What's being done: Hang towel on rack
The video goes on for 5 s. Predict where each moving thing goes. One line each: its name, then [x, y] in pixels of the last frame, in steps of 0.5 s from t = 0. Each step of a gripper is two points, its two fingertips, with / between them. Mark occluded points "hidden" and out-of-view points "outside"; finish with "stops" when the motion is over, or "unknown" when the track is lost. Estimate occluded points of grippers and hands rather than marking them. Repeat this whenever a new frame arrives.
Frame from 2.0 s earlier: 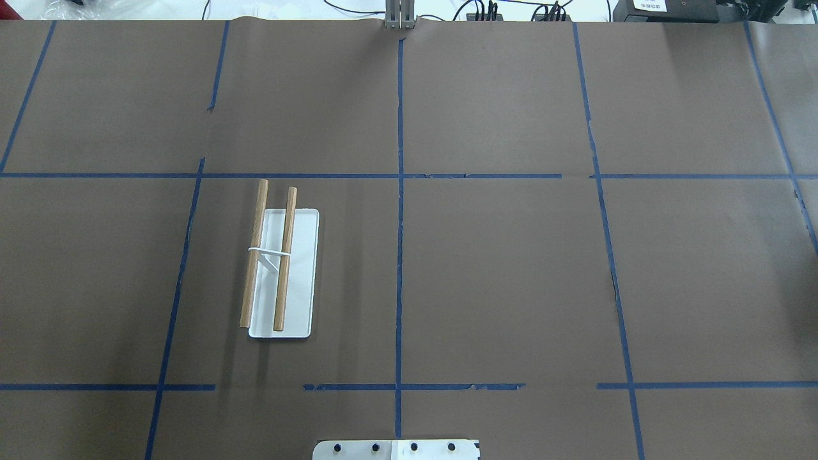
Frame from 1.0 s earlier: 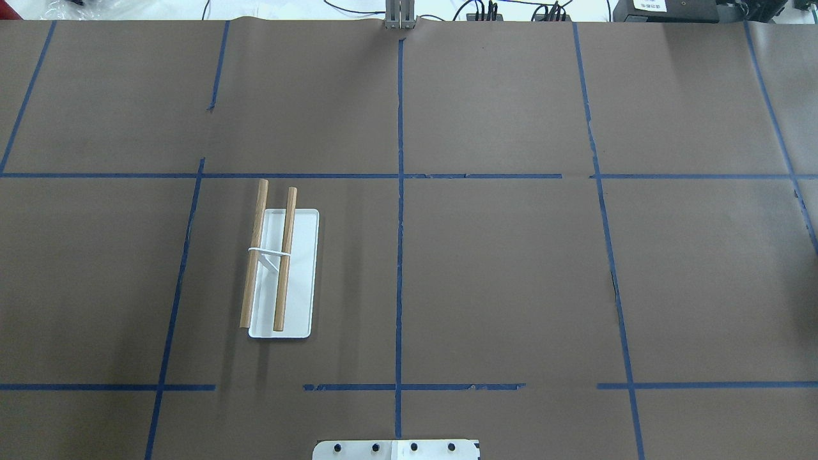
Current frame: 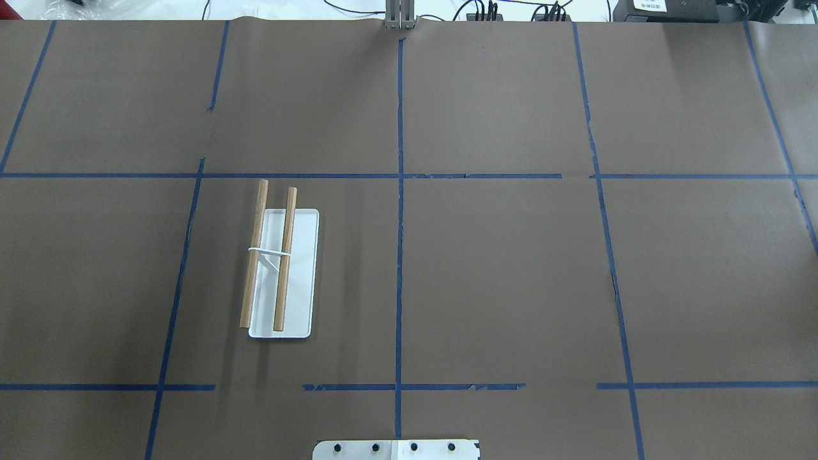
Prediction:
purple towel: hidden hidden hidden [813, 172] [754, 103] [624, 76] [491, 98] [433, 110] [397, 129] [382, 145] [381, 145]
robot's left gripper: outside outside outside outside outside [8, 56]/[56, 55] [124, 71]/[164, 52] [201, 71]/[232, 38] [275, 66]/[306, 27] [326, 73]/[358, 36] [355, 88]/[390, 55]
robot's right gripper: outside outside outside outside [769, 96]/[774, 95] [638, 58]/[643, 56] [498, 100]/[503, 98] [434, 118]/[440, 117] [405, 134]/[412, 133] [392, 152]/[399, 150] [390, 151]/[396, 149]

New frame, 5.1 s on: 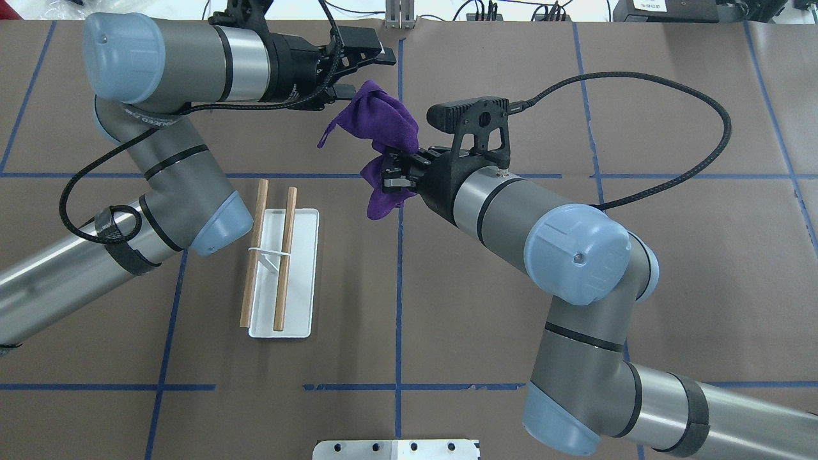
purple towel: [381, 144] [381, 144] [386, 151] [390, 152] [387, 152] [384, 153] [380, 153] [373, 155] [363, 159] [342, 172] [320, 192]
robot's left gripper: [357, 90]/[392, 58] [364, 97]/[396, 69] [370, 116]/[400, 92] [382, 115]/[398, 103] [390, 108]/[392, 107] [390, 108]/[392, 106] [382, 103]/[384, 101] [349, 109]/[351, 107] [359, 115]/[362, 113] [338, 125]/[341, 124] [310, 157]/[314, 157]
robot's right gripper: [389, 151]/[396, 149] [389, 150]/[396, 149] [389, 150]/[396, 149] [390, 149]/[397, 148] [386, 151]/[395, 150] [375, 154]/[409, 147] [374, 159]/[430, 147] [446, 133]/[502, 122] [566, 110]/[620, 99] [653, 118]/[710, 97] [721, 117]/[775, 96]

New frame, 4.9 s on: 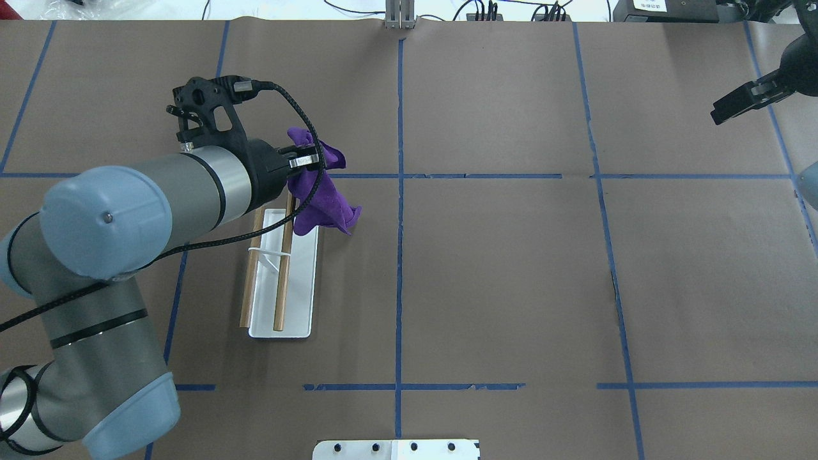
purple towel: [321, 187] [312, 223] [294, 242] [273, 238] [266, 238] [268, 236] [282, 239] stops
robot's left gripper: [313, 151]/[316, 150] [300, 204]/[303, 204] [271, 207]/[275, 207] [221, 202]/[225, 202] [204, 211]/[207, 211] [199, 215]/[205, 215] [177, 215]/[222, 216] [151, 202]/[209, 210] [89, 161]/[149, 179] outside/[48, 142] outside
robot's right gripper: [716, 118]/[770, 97] [728, 118]/[781, 98] [728, 119]/[781, 99] [729, 118]/[782, 99] [733, 115]/[787, 96] [735, 113]/[788, 94] [741, 114]/[794, 97] [762, 136]/[817, 121] [789, 153]/outside outside outside

